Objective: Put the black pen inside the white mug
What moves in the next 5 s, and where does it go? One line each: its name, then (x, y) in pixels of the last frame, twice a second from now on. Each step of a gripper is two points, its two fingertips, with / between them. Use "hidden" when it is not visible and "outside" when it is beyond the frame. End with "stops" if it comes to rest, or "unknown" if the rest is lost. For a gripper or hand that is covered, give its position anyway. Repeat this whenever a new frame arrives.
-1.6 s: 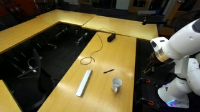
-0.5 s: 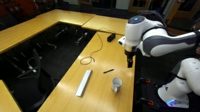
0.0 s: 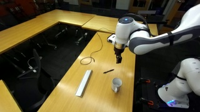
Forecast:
gripper: (115, 54)/(117, 63) (115, 54)/(117, 63) (114, 55)/(116, 63) (111, 61)/(113, 69) (110, 62)/(112, 70) (110, 65)/(113, 71) (109, 67)/(111, 73) (107, 68)/(109, 73) (106, 69)/(108, 73) (106, 71)/(107, 72) (106, 71)/(106, 71)

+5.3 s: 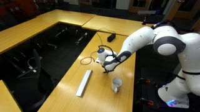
black pen: (109, 71) (109, 71) (108, 71) (108, 71) (107, 73) (109, 73) (110, 78) (113, 80) (116, 82) stops
gripper: (106, 70)/(107, 73) (106, 70)/(107, 73) (106, 71)/(107, 73) (106, 71)/(106, 72) (104, 73)/(105, 74) (107, 74)/(108, 74) (109, 79)/(111, 79) (113, 83)/(115, 83) (116, 83)/(117, 83) (117, 84)/(119, 84) (113, 82)/(120, 82)

